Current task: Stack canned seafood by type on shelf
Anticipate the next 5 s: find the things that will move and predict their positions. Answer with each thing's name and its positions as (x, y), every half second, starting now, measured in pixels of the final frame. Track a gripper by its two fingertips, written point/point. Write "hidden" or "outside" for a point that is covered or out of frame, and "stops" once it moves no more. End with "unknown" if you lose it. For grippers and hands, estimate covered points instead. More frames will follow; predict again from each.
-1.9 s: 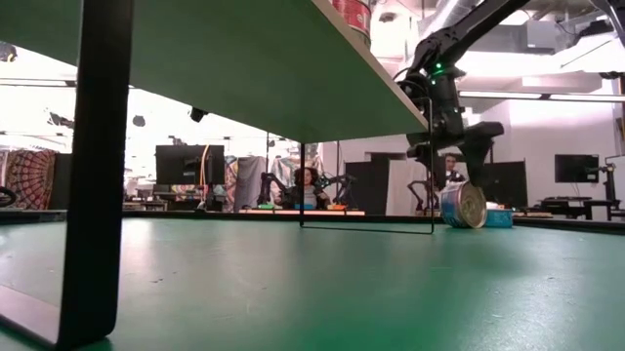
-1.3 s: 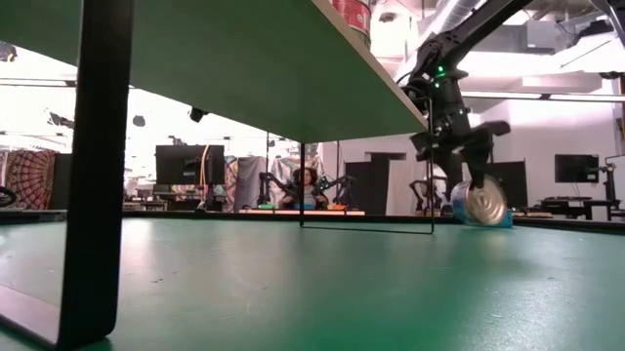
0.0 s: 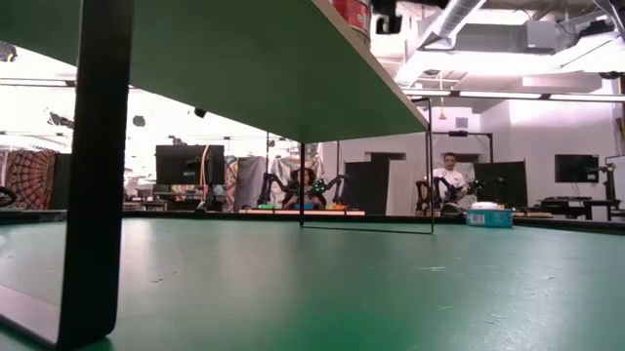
robot's left gripper: (258, 97)/(265, 77) (258, 97)/(265, 76) (258, 97)/(265, 76) (258, 97)/(265, 76) (258, 97)/(265, 76) (258, 97)/(265, 77) (258, 96)/(265, 77) (258, 96)/(265, 76) (259, 95)/(266, 74) (256, 80)/(262, 60) (237, 83)/(249, 72)
robot's right gripper: outside outside outside outside outside outside outside outside/(340, 2) (368, 47)/(385, 70) (456, 154)/(475, 150) (482, 197)/(497, 188)

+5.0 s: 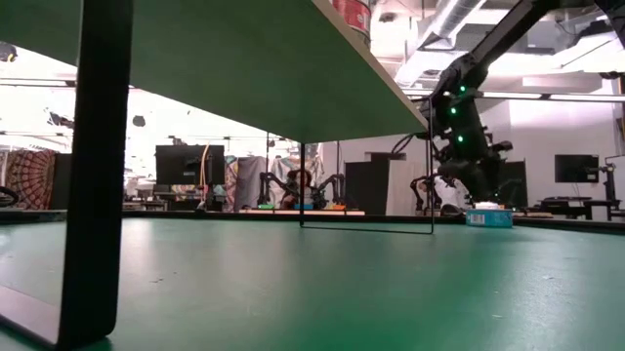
teal yellowfin tuna can: (489, 217) (482, 218) (475, 221) (475, 221) (501, 206) (536, 204) (544, 204) (533, 210) (520, 219) stops
robot's left gripper: (237, 83)/(249, 72) (237, 80)/(248, 69) (237, 76)/(247, 63) (239, 74)/(248, 61) (239, 74)/(248, 61) (239, 74)/(248, 60) (240, 72)/(249, 58) (242, 71)/(250, 54) (244, 50)/(247, 27) (241, 45)/(245, 21) (238, 52)/(245, 30)
robot's right gripper: (482, 197)/(497, 188) (476, 211)/(489, 203) (478, 172)/(494, 177) (487, 206)/(502, 210) (522, 225)/(523, 225) (512, 161)/(515, 163) (544, 159)/(529, 165) (546, 184)/(534, 184) (506, 120)/(504, 122) (519, 184)/(524, 187) (516, 189)/(529, 194)

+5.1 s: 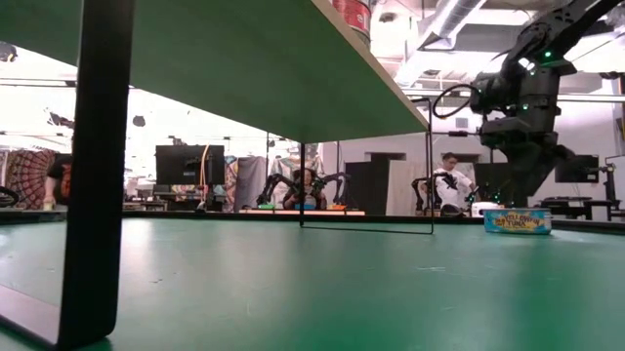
teal yellowfin tuna can: (518, 220) (518, 220) (518, 220) (513, 220) (474, 219) (468, 219) (466, 218) (466, 218) (471, 204) (489, 204) (498, 204)
robot's right gripper: (517, 189)/(528, 193) (523, 196)/(530, 198) (504, 174)/(506, 175) (492, 211)/(495, 211) (479, 218)/(482, 220) (479, 203)/(480, 204) (475, 198)/(475, 198) (468, 199)/(470, 199) (480, 219)/(481, 219) (480, 165)/(480, 165) (494, 158)/(507, 168)

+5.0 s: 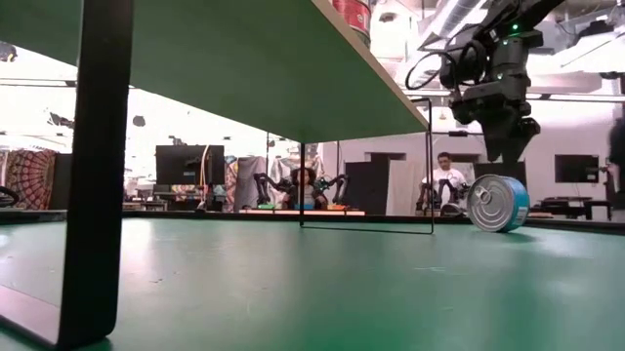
teal yellowfin tuna can: (498, 204) (490, 190) (483, 176) hidden hidden hidden hidden hidden hidden hidden hidden
robot's left gripper: (236, 55)/(244, 36) (236, 55)/(243, 36) (237, 53)/(244, 35) (237, 47)/(242, 26) (236, 45)/(241, 25) (244, 14)/outside outside outside outside stops
robot's right gripper: (494, 158)/(507, 168) (495, 180)/(511, 186) (482, 186)/(490, 189) (470, 88)/(477, 102) outside outside outside outside outside outside/(366, 2) outside/(348, 3)

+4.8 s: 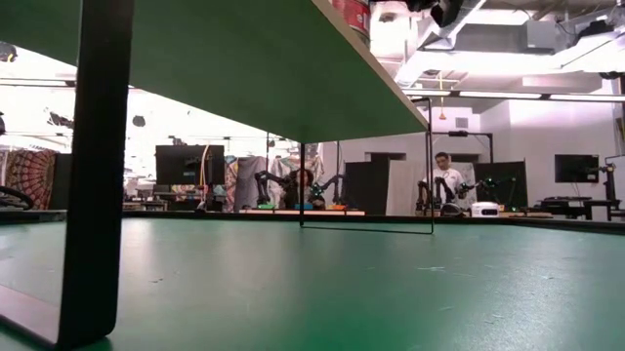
robot's right gripper: outside/(362, 3) outside/(352, 5) outside/(369, 2) outside outside/(600, 90) outside outside outside outside outside (617, 230)/(616, 231)

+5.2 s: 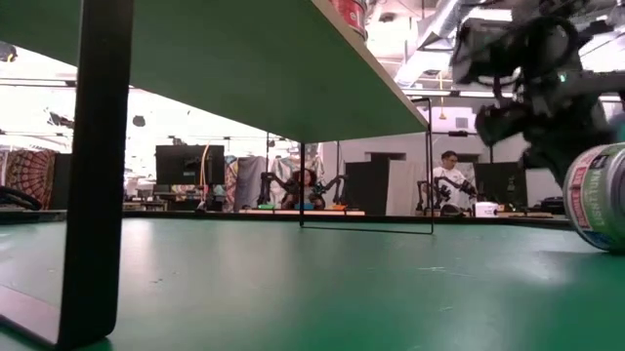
green light tuna can: (612, 197) (606, 197) (614, 198) (623, 198) (623, 160) hidden hidden hidden hidden hidden hidden
robot's right gripper: (584, 212)/(583, 213) outside/(618, 137) outside/(607, 137) outside/(598, 176) outside/(595, 107) outside outside outside outside outside outside

